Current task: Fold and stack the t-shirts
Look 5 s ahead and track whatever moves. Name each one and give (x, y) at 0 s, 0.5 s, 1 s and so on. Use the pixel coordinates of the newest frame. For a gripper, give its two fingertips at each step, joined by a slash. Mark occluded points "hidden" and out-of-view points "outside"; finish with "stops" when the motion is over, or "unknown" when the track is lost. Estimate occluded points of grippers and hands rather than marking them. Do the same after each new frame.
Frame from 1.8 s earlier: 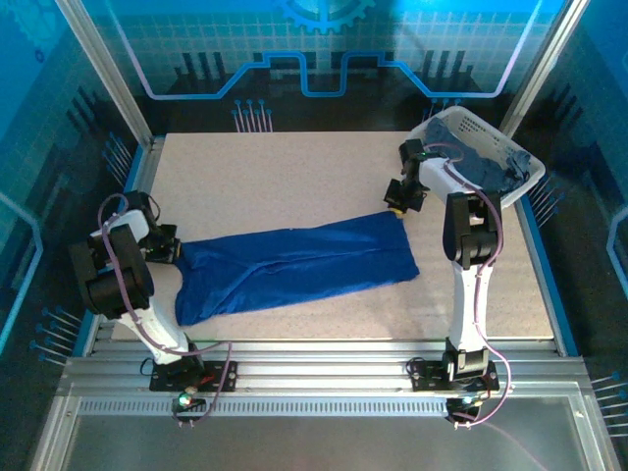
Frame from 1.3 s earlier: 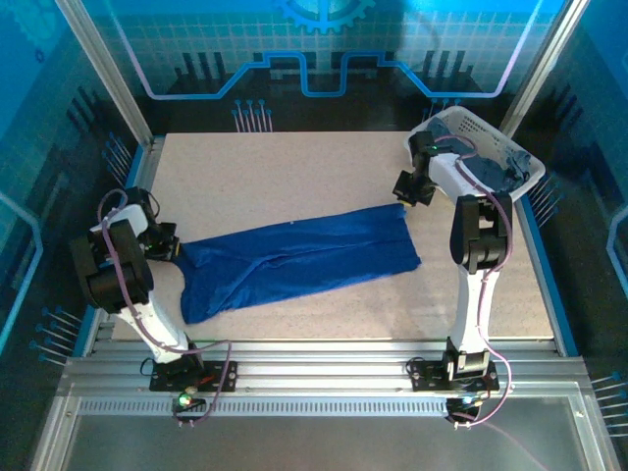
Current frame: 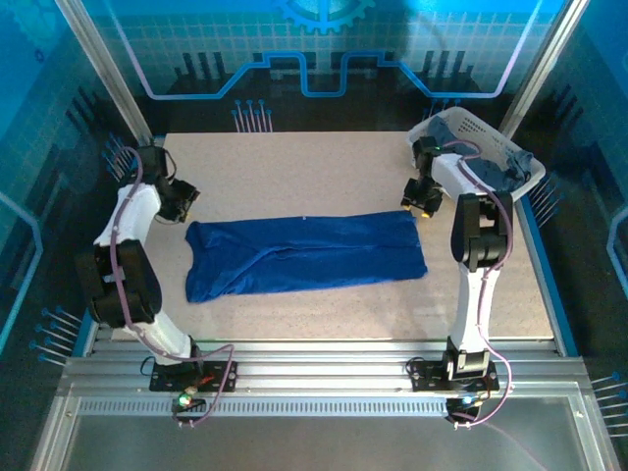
robot's left gripper: (189, 212)/(195, 200) (217, 263)/(227, 251) (238, 244)/(249, 235) (252, 240)/(253, 240) (243, 248)/(254, 237) (246, 250)/(251, 242) (250, 246)/(250, 246) (266, 270)/(267, 270) (262, 275)/(269, 264) (211, 280)/(219, 272) (210, 271)/(217, 266)
robot's right gripper: (409, 208)/(422, 214) (364, 225)/(371, 227) (360, 228)/(368, 230) (361, 218)/(369, 220) (361, 217)/(370, 219) (341, 212)/(351, 215) (339, 212)/(350, 215) (339, 213)/(349, 215) (339, 215)/(349, 218) (333, 220)/(343, 222) (334, 221)/(344, 224)

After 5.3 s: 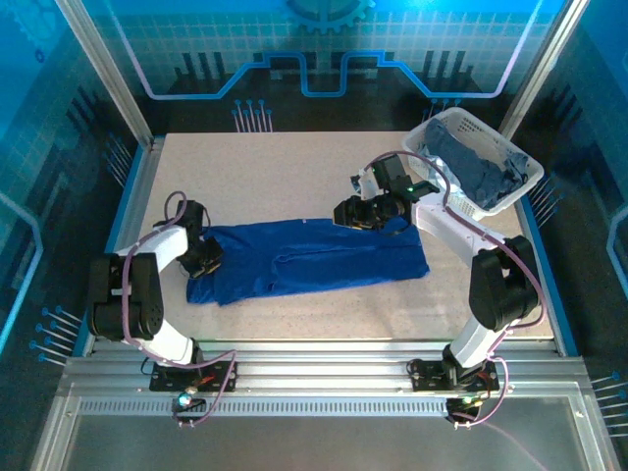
robot's left gripper: (214, 266)/(214, 266) (210, 259)/(210, 259) (211, 263)/(216, 258) (208, 262)/(215, 257) (212, 259)/(212, 259) (203, 256)/(209, 253) (201, 248)/(210, 244) (206, 238)/(207, 237) (202, 239)/(203, 239) (202, 260)/(202, 260) (197, 232)/(197, 232)

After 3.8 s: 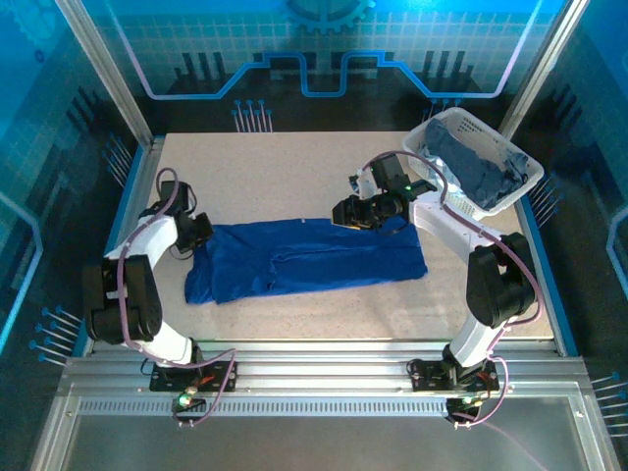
blue t-shirt: (305, 256) (305, 256) (304, 256) (304, 256) (304, 256) (304, 256) (303, 256) (309, 249) (325, 233) stops
robot's left gripper: (204, 238)/(204, 237) (204, 251)/(204, 251) (197, 244)/(198, 244) (198, 226)/(198, 226) (200, 250)/(201, 250) (202, 266)/(203, 265) (208, 246)/(216, 236) (244, 264)/(246, 261) (274, 193)/(277, 189) (291, 166)/(297, 159) (271, 197)/(273, 192)
robot's right gripper: (332, 221)/(342, 224) (332, 222)/(342, 224) (332, 222)/(341, 224) (332, 222)/(341, 225) (332, 223)/(341, 225) (332, 223)/(341, 225) (364, 225)/(373, 229) (381, 240)/(390, 243) (382, 271)/(391, 276) (345, 259)/(357, 266) (322, 203)/(332, 206)

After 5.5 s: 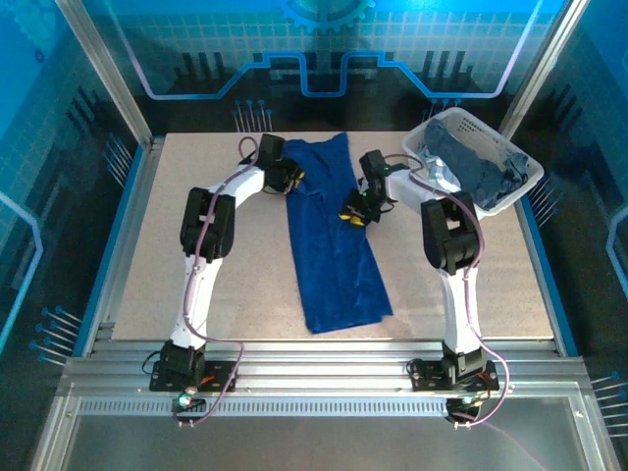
blue t-shirt: (333, 236) (337, 228) (338, 226) (338, 226) (338, 226) (337, 229) (336, 235) (335, 216) (334, 204) stops
robot's left gripper: (298, 181)/(300, 177) (312, 171)/(314, 167) (300, 169)/(306, 158) (286, 289)/(299, 280) (299, 313)/(307, 308) (304, 311)/(304, 310) (303, 322)/(303, 322) (303, 276)/(303, 276) (305, 213)/(306, 213) (300, 208)/(308, 198) (291, 259)/(301, 248)
robot's right gripper: (343, 218)/(351, 222) (353, 211)/(361, 216) (350, 199)/(363, 207) (375, 266)/(391, 275) (371, 299)/(388, 306) (374, 306)/(375, 307) (377, 314)/(377, 314) (371, 274)/(372, 274) (366, 218)/(367, 219) (356, 201)/(369, 207) (371, 238)/(387, 246)

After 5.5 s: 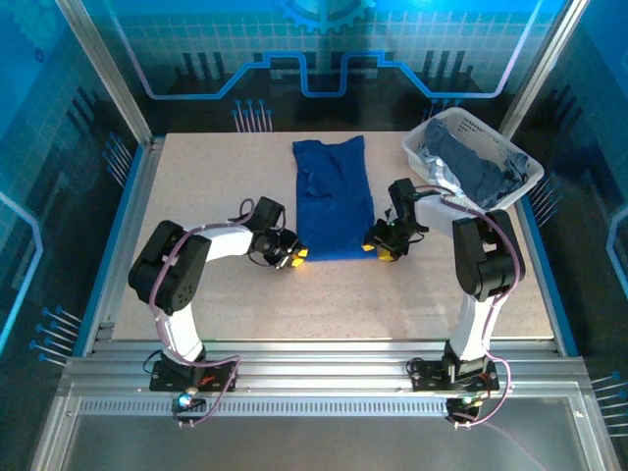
blue t-shirt: (334, 201) (334, 225) (334, 248) (335, 245) (336, 238) (337, 233) (337, 228) (335, 223) (330, 220) stops
robot's left gripper: (301, 259)/(304, 255) (303, 252)/(303, 252) (297, 303)/(297, 303) (299, 266)/(300, 266) (303, 210)/(303, 210) (295, 197)/(298, 192) (301, 204)/(304, 199) (303, 204)/(305, 200) (288, 204)/(293, 197) (335, 210)/(341, 198) (339, 248)/(342, 232)
robot's right gripper: (366, 249)/(379, 256) (367, 247)/(368, 247) (371, 296)/(372, 296) (371, 270)/(372, 270) (371, 220)/(371, 221) (360, 183)/(374, 193) (367, 189)/(371, 191) (359, 196)/(361, 197) (355, 187)/(363, 192) (375, 186)/(383, 193) (384, 197)/(393, 205)

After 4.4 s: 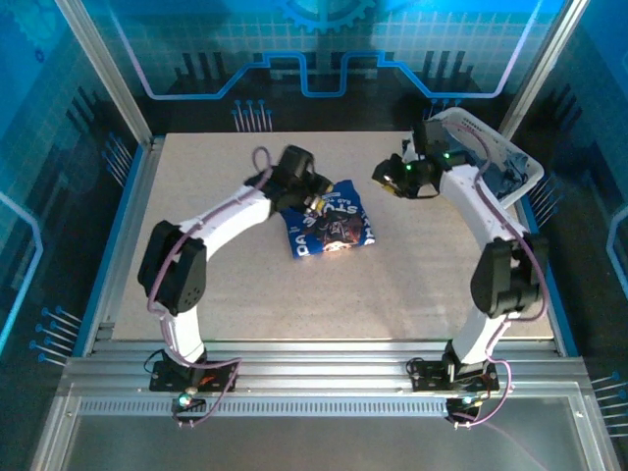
blue t-shirt: (327, 219) (327, 219) (327, 219) (289, 207) (242, 192) (215, 178) (208, 170) stops
robot's left gripper: (320, 201)/(326, 189) (337, 234)/(340, 219) (341, 255)/(345, 236) (331, 228)/(331, 225) (261, 215)/(260, 213) (218, 208)/(218, 202) (217, 194)/(218, 183) (185, 190)/(193, 158) (180, 209)/(200, 178) (173, 267)/(207, 255) (192, 231)/(225, 224)
robot's right gripper: (374, 180)/(382, 186) (383, 199)/(392, 206) (384, 207)/(392, 215) (383, 210)/(392, 218) (382, 211)/(391, 219) (371, 210)/(380, 217) (360, 206)/(370, 214) (352, 174)/(370, 190) (384, 169)/(414, 183) (415, 236)/(452, 238) (418, 219)/(453, 220)

